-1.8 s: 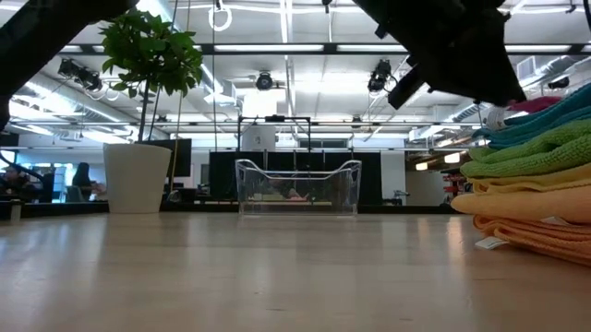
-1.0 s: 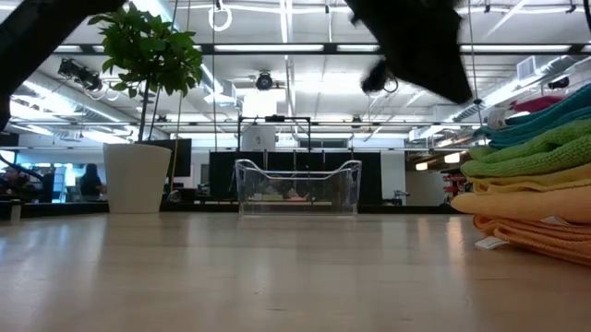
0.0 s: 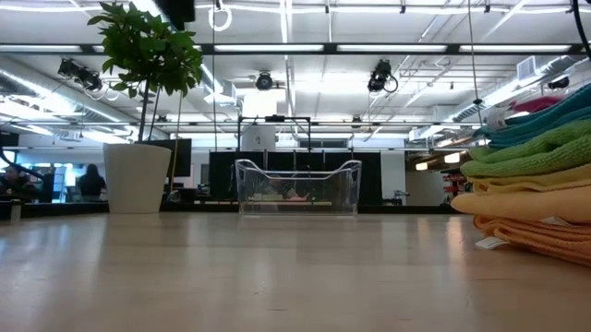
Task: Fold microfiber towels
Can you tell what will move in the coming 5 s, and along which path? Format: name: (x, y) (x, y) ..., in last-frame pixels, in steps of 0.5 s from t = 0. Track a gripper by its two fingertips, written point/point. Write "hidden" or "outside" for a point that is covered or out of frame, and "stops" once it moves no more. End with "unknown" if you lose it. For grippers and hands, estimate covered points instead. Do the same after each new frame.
robot's left gripper: (191, 31)/(200, 23) (292, 44)/outside (435, 83)/outside (506, 173)/outside (538, 175)/outside (513, 147)/outside (495, 152)/(579, 55) (506, 183)/(589, 87) (491, 233)/(581, 147) (501, 255)/(588, 169) (500, 255)/(587, 170)

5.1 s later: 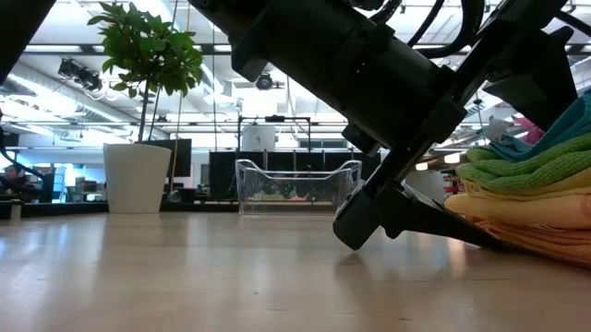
stack of folded colorful microfiber towels: (539, 184) (539, 180) (537, 180) (529, 152) (482, 131) (410, 125) (339, 120) (302, 141) (296, 168) (301, 177) (301, 179)
robot's left gripper: (499, 254)/(584, 170) (517, 251)/(589, 174) (548, 230)/(565, 212) (533, 156)/(549, 138) (476, 102)/(489, 87) (385, 72)/(394, 63) (309, 87)/(315, 83) (281, 141)/(286, 136) (272, 165)/(277, 161) (249, 157)/(274, 143) (255, 137)/(277, 127)
robot's right gripper: outside outside outside outside (562, 117)/(570, 127) (431, 79)/(438, 86) (347, 89)/(352, 94) (314, 138)/(320, 142) (315, 163)/(321, 166) (320, 168)/(326, 170) (317, 166)/(330, 172)

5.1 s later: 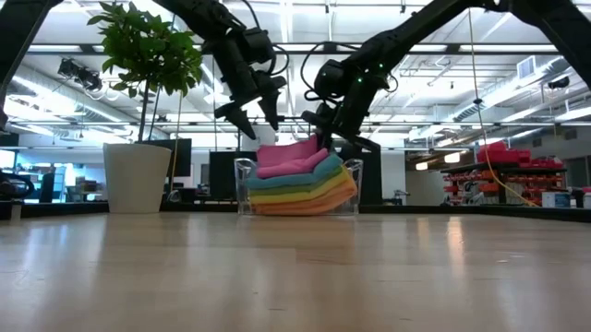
robot's left gripper: (254, 137)/(276, 128) (258, 135)/(276, 128) (314, 143)/(316, 142) (313, 169)/(314, 169) (317, 163)/(317, 163) (281, 170)/(281, 169) (297, 146)/(297, 145) (321, 161)/(322, 161) (334, 145)/(335, 145) (295, 41)/(296, 40) (199, 14)/(199, 14)
robot's right gripper: (316, 165)/(331, 171) (325, 142)/(347, 152) (357, 71)/(369, 80) (388, 54)/(389, 55) (384, 41)/(385, 42) (395, 24)/(395, 24) (407, 43)/(407, 44) (399, 29)/(400, 29) (401, 13)/(401, 14) outside (411, 25)/(411, 26)

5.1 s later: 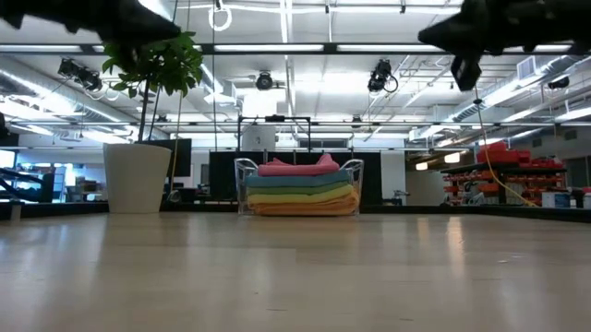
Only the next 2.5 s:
robot's left gripper: (186, 26)/(186, 26) (154, 54)/(154, 54) (160, 88)/(160, 86) (161, 95)/(159, 89) stops
robot's right gripper: (416, 33)/(416, 34) (443, 62)/(443, 63) (453, 95)/(452, 96) (455, 112)/(455, 113) stops

